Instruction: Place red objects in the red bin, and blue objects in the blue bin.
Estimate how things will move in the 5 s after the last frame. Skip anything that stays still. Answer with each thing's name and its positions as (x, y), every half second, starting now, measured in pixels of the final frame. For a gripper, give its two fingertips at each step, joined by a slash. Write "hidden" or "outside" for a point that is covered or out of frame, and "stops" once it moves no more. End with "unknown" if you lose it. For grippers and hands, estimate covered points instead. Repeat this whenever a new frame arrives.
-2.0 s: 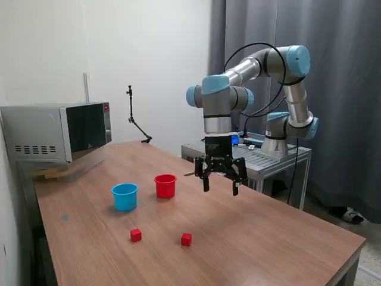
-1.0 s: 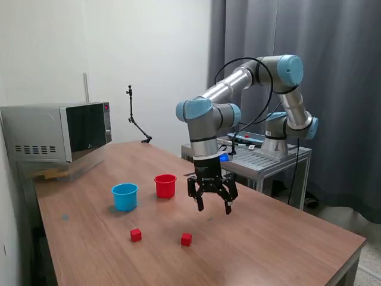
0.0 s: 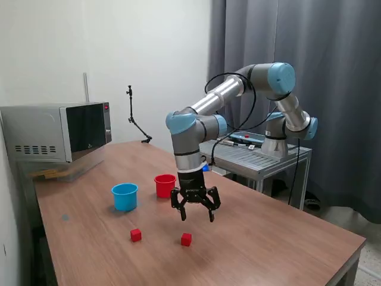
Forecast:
gripper: (185, 219)/(211, 220) (175, 218)/(201, 220) (172, 214)/(198, 219) (168, 216)/(194, 222) (172, 224)/(199, 230) (179, 229)/(207, 234) (179, 230)/(207, 236) (181, 234)/(209, 239) (180, 236)/(207, 241) (177, 236)/(204, 241) (175, 235)/(202, 241)

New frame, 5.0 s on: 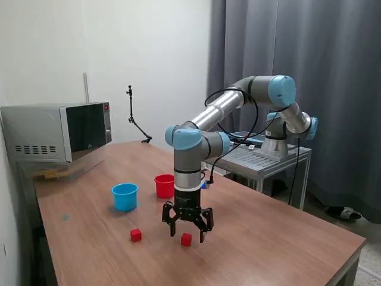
red cube: (186, 240) (186, 240) (186, 240) (186, 240) (186, 240) (186, 240) (185, 232) (174, 203) (165, 175) (165, 166) (168, 167)
gripper: (175, 235)/(202, 241) (175, 237)/(202, 242) (175, 237)/(202, 242) (174, 236)/(201, 242) (174, 236)/(201, 242) (187, 242)/(187, 242) (187, 240)/(187, 240) (176, 203)/(176, 203) (163, 174)/(163, 174) (164, 166)/(164, 166) (172, 170)/(172, 170)

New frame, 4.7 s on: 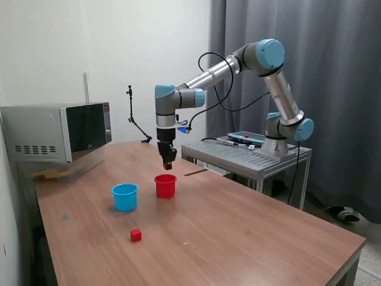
red cube: (167, 166) (169, 167) (170, 169) (170, 170) (168, 180) hidden hidden hidden hidden hidden hidden
gripper: (167, 168)/(167, 168) (172, 171)/(172, 171) (169, 171)/(169, 171) (170, 173)/(170, 173) (166, 166)/(174, 174) (168, 175)/(178, 184) (172, 199)/(184, 211) (146, 200)/(160, 210) (142, 214)/(158, 224) (138, 220)/(155, 229) (135, 223)/(149, 233)

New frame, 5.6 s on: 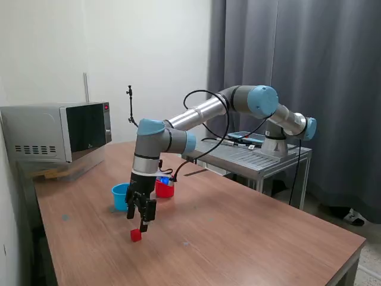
red cube: (136, 235) (136, 235) (136, 235) (136, 235) (136, 235) (136, 235) (136, 235) (135, 235) (141, 212) (147, 189) (153, 167)
gripper: (131, 219)/(143, 231) (130, 221)/(142, 233) (132, 224)/(144, 236) (131, 224)/(143, 237) (131, 225)/(143, 238) (131, 227)/(143, 239) (130, 226)/(142, 239) (135, 236)/(135, 236) (135, 235)/(135, 235) (139, 204)/(139, 204) (152, 167)/(152, 167)

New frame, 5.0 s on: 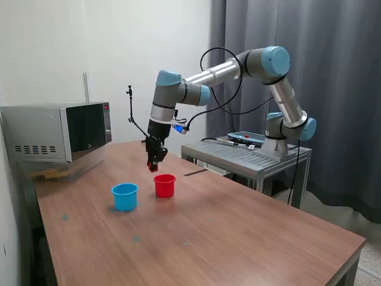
red cube: (153, 167) (168, 167) (177, 168) (172, 170) (169, 172) (168, 173) (167, 173) hidden hidden hidden hidden
gripper: (152, 167)/(152, 167) (169, 164)/(169, 164) (176, 170)/(176, 170) (169, 169)/(169, 169) (167, 172)/(167, 172) (167, 174)/(167, 174) (167, 174)/(167, 174) (165, 167)/(169, 176) (166, 167)/(171, 175) (186, 148)/(200, 152) (206, 111)/(224, 111)

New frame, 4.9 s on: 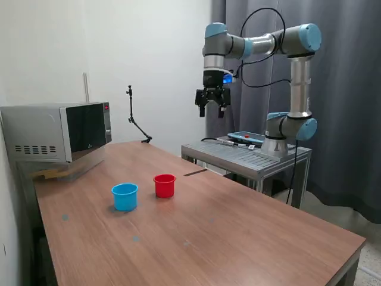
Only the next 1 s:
gripper: (203, 117)/(220, 118) (220, 98)/(239, 97) (229, 99)/(248, 97)

